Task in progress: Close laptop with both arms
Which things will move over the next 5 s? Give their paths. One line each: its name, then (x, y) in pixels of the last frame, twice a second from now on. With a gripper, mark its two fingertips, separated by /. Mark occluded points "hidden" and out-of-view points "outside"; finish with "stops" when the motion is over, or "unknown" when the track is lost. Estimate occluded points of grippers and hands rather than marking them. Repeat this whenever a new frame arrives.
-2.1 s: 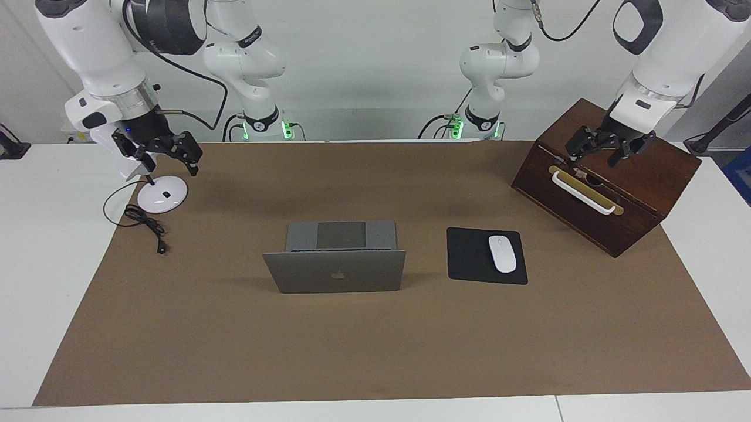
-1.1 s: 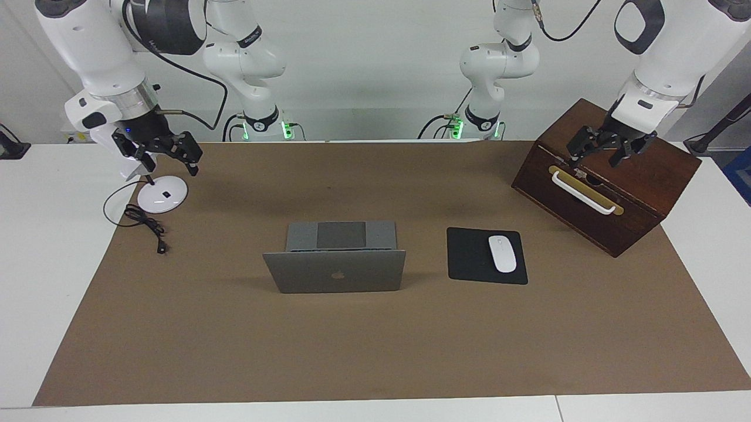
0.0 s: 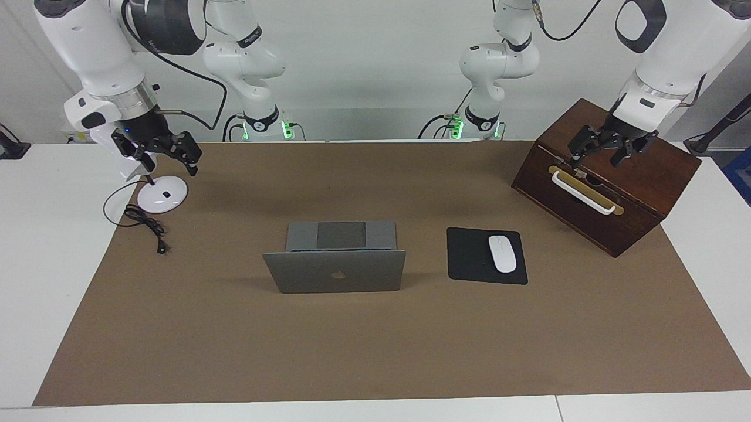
robot's left gripper: (576, 164)/(613, 162) (576, 165)/(611, 163) (590, 168)/(593, 168) (584, 179)/(584, 179) (549, 193)/(550, 193) (516, 201)/(516, 201) (475, 208)/(476, 208) (439, 212)/(440, 212) (411, 213)/(411, 213) (399, 212)/(400, 212) (392, 226)/(392, 226)
robot's right gripper: (153, 169)/(192, 173) (151, 169)/(190, 173) (150, 170)/(185, 174) (167, 176)/(170, 176) (152, 189)/(152, 189) (177, 257)/(177, 257) (226, 261)/(227, 261) (225, 269)/(225, 270) (241, 284)/(241, 284) (258, 295)/(259, 295) (284, 297)/(284, 297)

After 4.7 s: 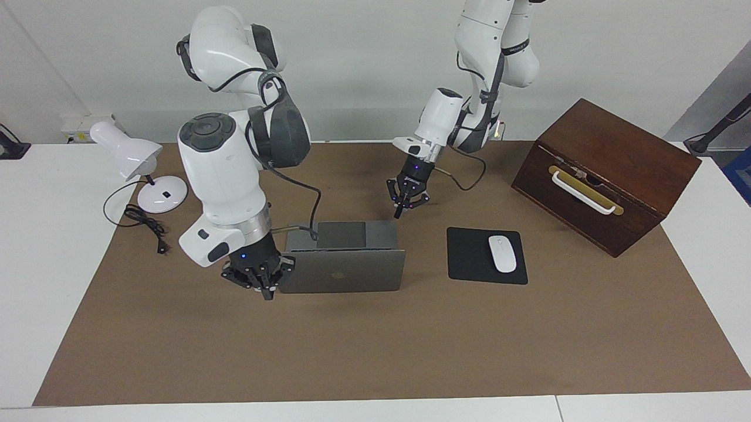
robot's right gripper: (268, 296)/(268, 296) (299, 297)/(299, 297) (324, 295)/(325, 295) (341, 291)/(341, 291) (344, 286)/(344, 286) (345, 281)/(346, 281) (344, 267)/(344, 267) (343, 246)/(343, 246) (340, 241)/(340, 241) (340, 238)/(340, 238) (340, 234)/(341, 234)

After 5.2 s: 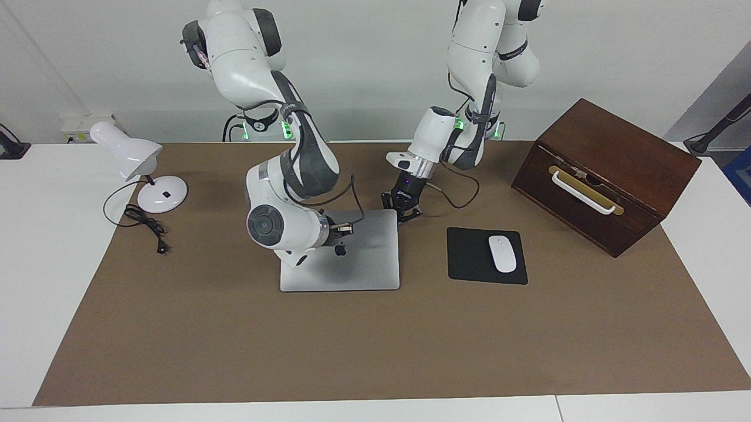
robot's left gripper: (390, 232)/(390, 232) (390, 232)/(390, 232) (390, 232)/(390, 232) (390, 232)/(390, 232) (390, 232)/(390, 232) (390, 232)/(390, 232) (394, 230)/(394, 230) (397, 219)/(398, 219) (416, 191)/(416, 192) (446, 168)/(447, 168) (500, 165)/(500, 165)
robot's right gripper: (341, 231)/(341, 231) (343, 228)/(343, 228) (342, 228)/(343, 228) (316, 215)/(316, 215) (258, 196)/(264, 196) (179, 167)/(209, 165) (150, 152)/(192, 152) (165, 153)/(203, 156) (167, 152)/(204, 156) (166, 156)/(204, 159) (165, 163)/(203, 167)

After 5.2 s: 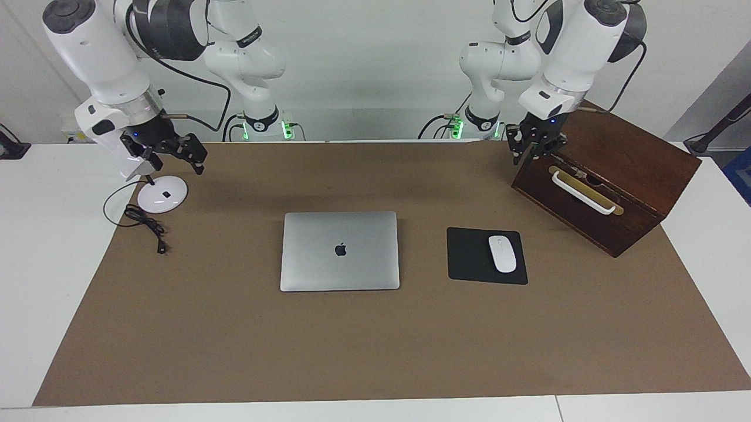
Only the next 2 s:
robot's left gripper: (517, 163)/(525, 164) (548, 157)/(583, 158) (573, 155)/(609, 154) (588, 162)/(625, 161) (577, 171)/(613, 170)
robot's right gripper: (161, 168)/(199, 171) (153, 166)/(192, 170) (149, 161)/(189, 166) stops

